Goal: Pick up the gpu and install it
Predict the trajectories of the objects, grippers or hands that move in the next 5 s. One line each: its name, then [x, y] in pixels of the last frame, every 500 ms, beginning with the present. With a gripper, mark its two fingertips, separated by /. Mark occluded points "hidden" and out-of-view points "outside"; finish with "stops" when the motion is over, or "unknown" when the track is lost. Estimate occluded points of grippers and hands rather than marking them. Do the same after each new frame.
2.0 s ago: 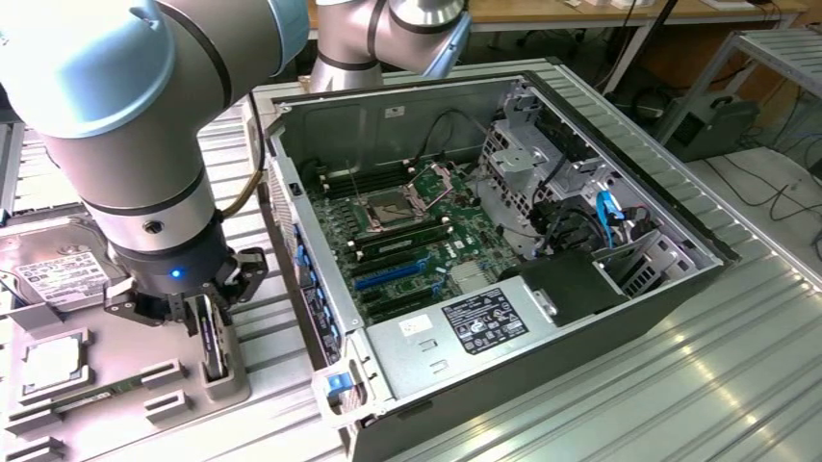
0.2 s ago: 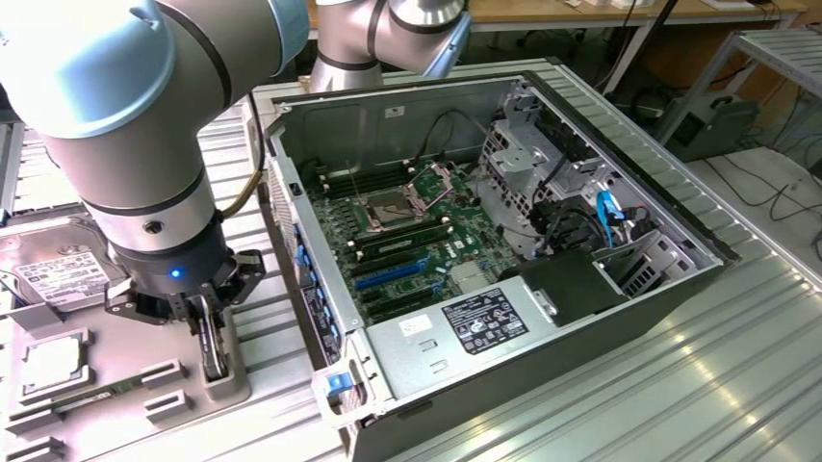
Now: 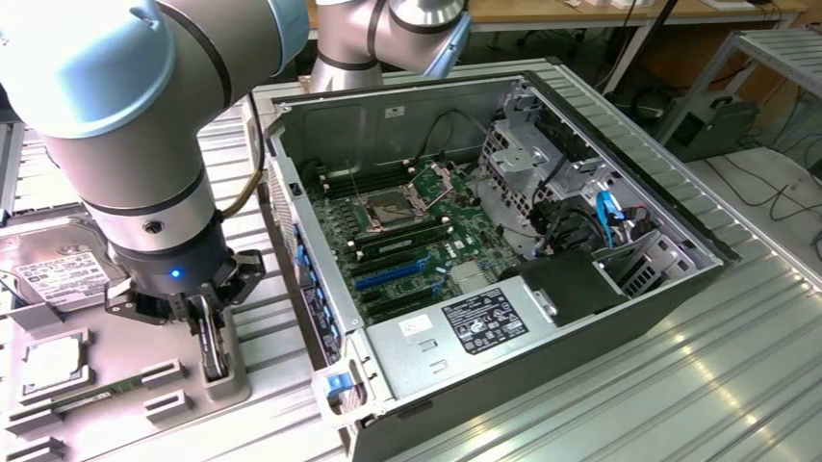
slim black graphics card: [209, 329] [209, 329] [208, 326] [207, 321] [201, 308] [195, 296] [190, 283] [187, 277] [185, 270] [179, 256] [175, 247]
gripper: [221, 320]/[203, 325] [220, 320]/[203, 325] [220, 320]/[203, 325] [218, 313]/[200, 318] [213, 302]/[194, 307] [208, 290]/[189, 296] [203, 278]/[183, 283] [200, 272]/[180, 278] [197, 264]/[175, 270] [191, 249]/[168, 254] [188, 242]/[165, 248]

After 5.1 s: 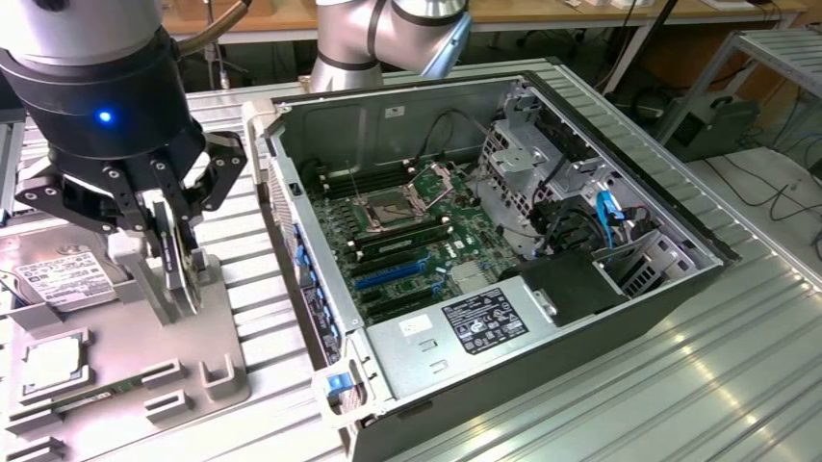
slim black graphics card: [175, 246] [175, 246] [174, 245] [173, 244] [170, 231] [176, 224] [188, 217] [205, 208] [214, 200] [239, 195] [263, 189]
gripper: [188, 242]/[165, 248] [188, 242]/[165, 248] [188, 242]/[165, 248] [187, 239]/[163, 245] [183, 228]/[159, 234] [193, 223]/[170, 228] [192, 212]/[167, 217] [210, 207]/[186, 212] [225, 200]/[202, 205] [242, 194]/[219, 199] [273, 188]/[251, 192]

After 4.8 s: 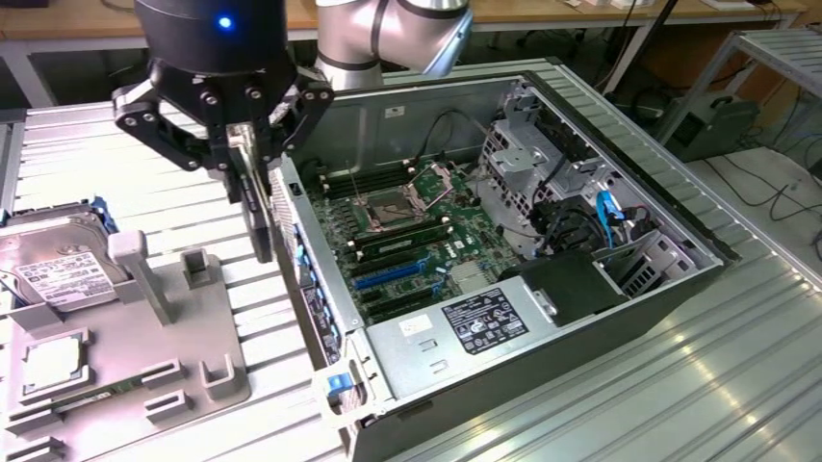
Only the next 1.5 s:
slim black graphics card: [253, 191] [279, 187] [304, 182] [320, 180]
gripper: [260, 190]/[238, 195] [291, 184]/[270, 189] [314, 180]/[294, 184] [335, 176]/[315, 180]

